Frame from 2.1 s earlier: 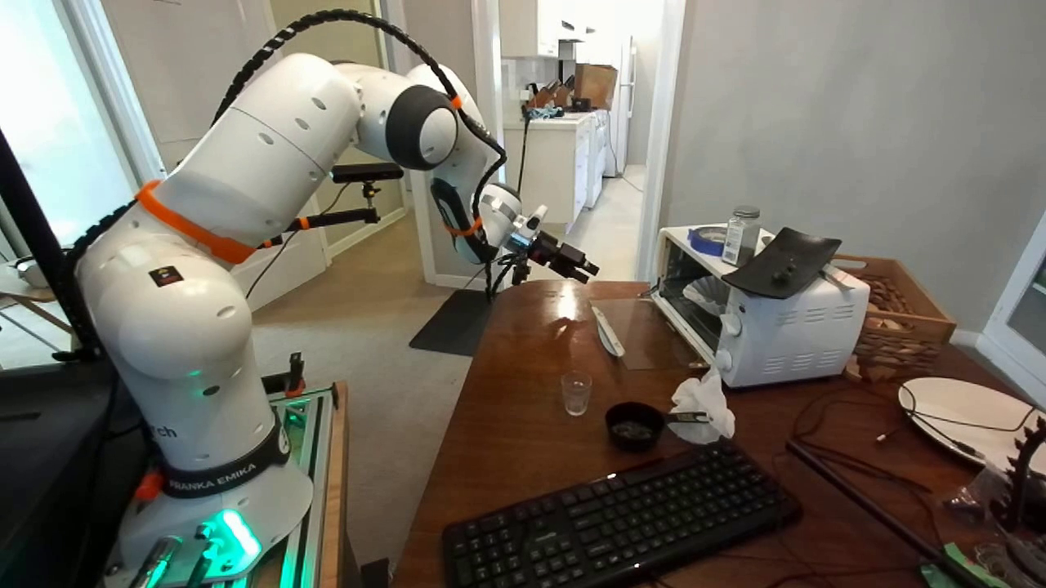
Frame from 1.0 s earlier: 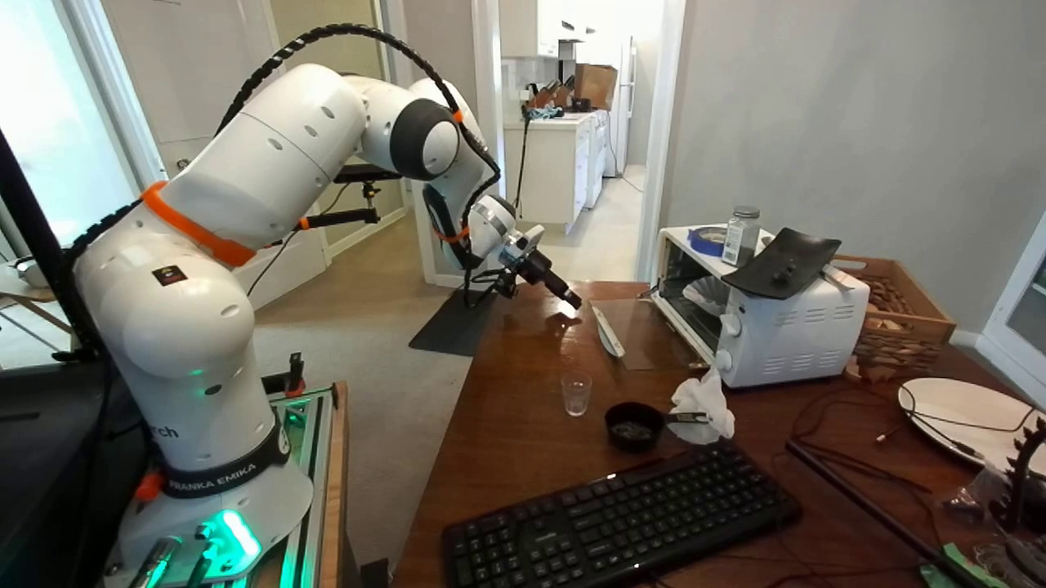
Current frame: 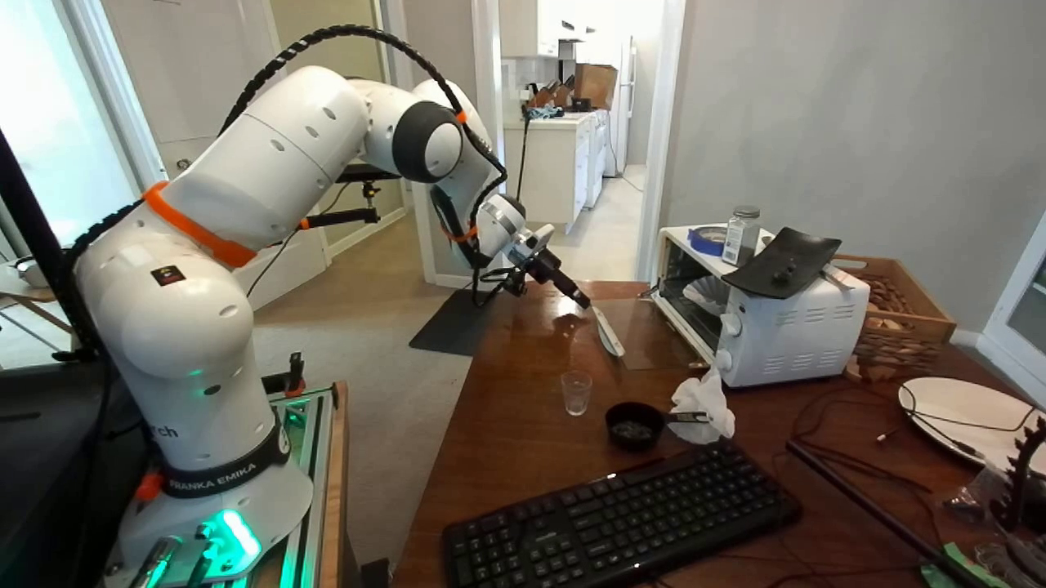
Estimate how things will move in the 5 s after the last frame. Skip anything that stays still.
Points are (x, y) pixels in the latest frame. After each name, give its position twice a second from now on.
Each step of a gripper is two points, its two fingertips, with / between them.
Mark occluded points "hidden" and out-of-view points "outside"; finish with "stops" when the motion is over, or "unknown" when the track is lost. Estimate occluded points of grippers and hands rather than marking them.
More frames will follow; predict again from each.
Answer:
glass oven door with white handle: (644, 333) (644, 333) (651, 328) (662, 320) (668, 314) (671, 308) stops
gripper: (589, 302)/(589, 305) (595, 306)/(595, 309) (601, 300)/(603, 304) (607, 271)/(616, 280) (612, 252)/(626, 266) (625, 231)/(638, 248) (643, 227)/(647, 245) (639, 219)/(640, 240) (613, 205)/(611, 227) (583, 231)/(575, 241) (566, 303)/(558, 298)

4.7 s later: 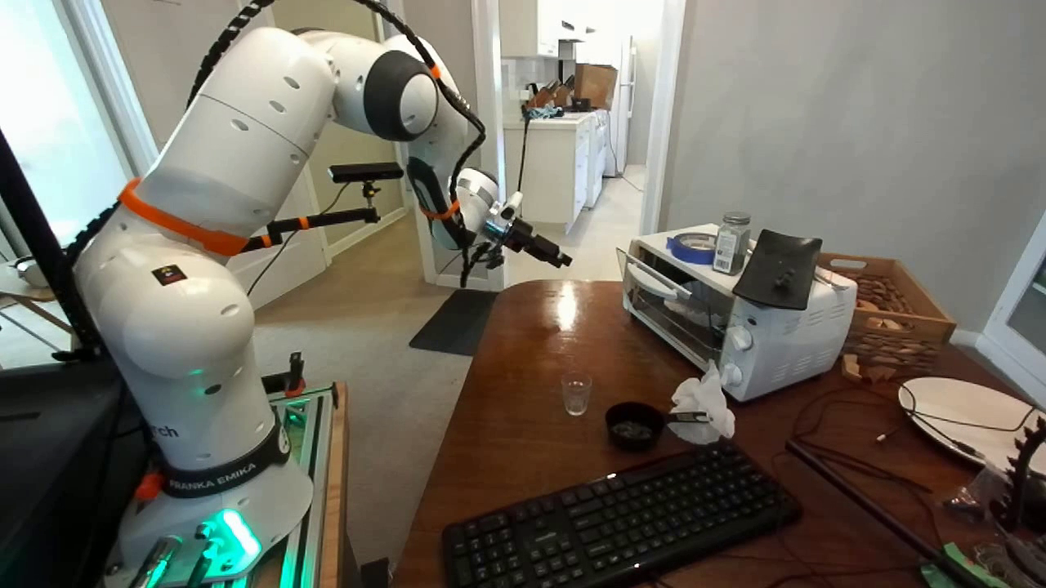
gripper: (571, 260)/(562, 263) (569, 324)/(564, 316) (575, 324)/(573, 317) (580, 329)/(578, 322) (607, 331)/(606, 322) (630, 318)/(627, 308) (653, 300)/(652, 287) (682, 278)/(680, 263) (639, 290)/(637, 277) (605, 282)/(605, 274) (603, 286)/(597, 276)

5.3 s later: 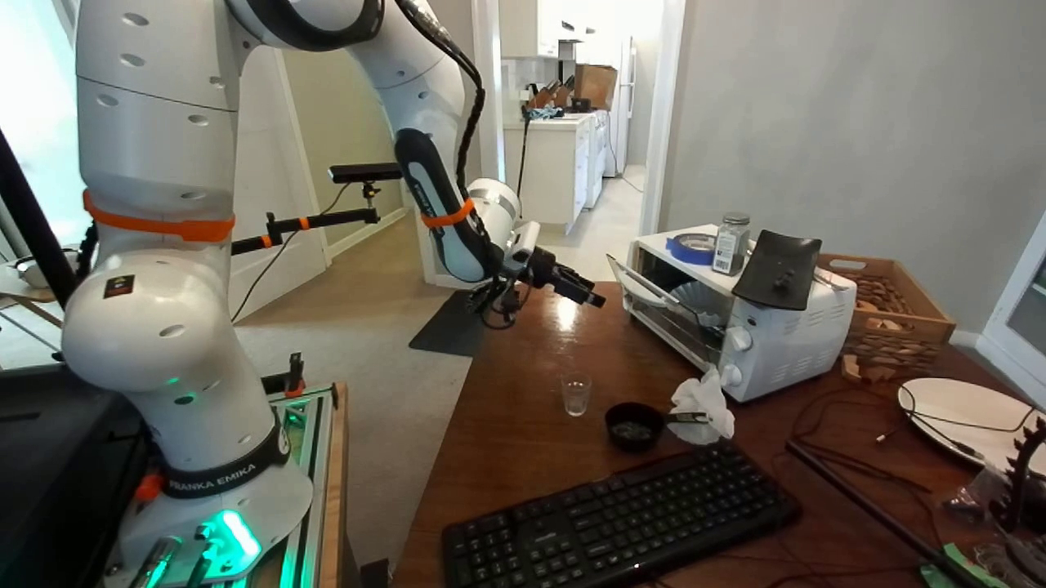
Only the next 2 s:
gripper: (603, 300)/(592, 286) (610, 321)/(596, 298) (627, 327)/(614, 303) (674, 319)/(657, 294) (695, 316)/(676, 290)

